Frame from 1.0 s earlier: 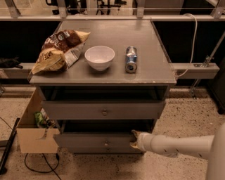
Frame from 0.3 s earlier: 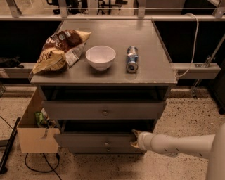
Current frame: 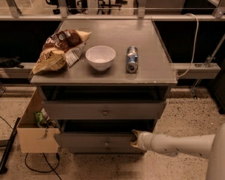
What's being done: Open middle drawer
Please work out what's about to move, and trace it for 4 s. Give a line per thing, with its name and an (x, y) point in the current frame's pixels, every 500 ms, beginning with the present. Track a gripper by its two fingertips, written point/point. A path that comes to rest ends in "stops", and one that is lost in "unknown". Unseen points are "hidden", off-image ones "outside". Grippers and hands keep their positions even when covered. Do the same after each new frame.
gray wooden drawer with knob: (106, 122) (106, 122) (106, 122) (106, 124) (105, 131) (105, 139) stops
robot gripper: (133, 130)/(131, 143) (133, 127)/(132, 150) (136, 122)/(133, 156) (134, 130)/(133, 153) (134, 141)/(134, 153) (136, 150)/(136, 163) (136, 150)/(136, 163) (137, 150)/(137, 165) (137, 147)/(141, 172)

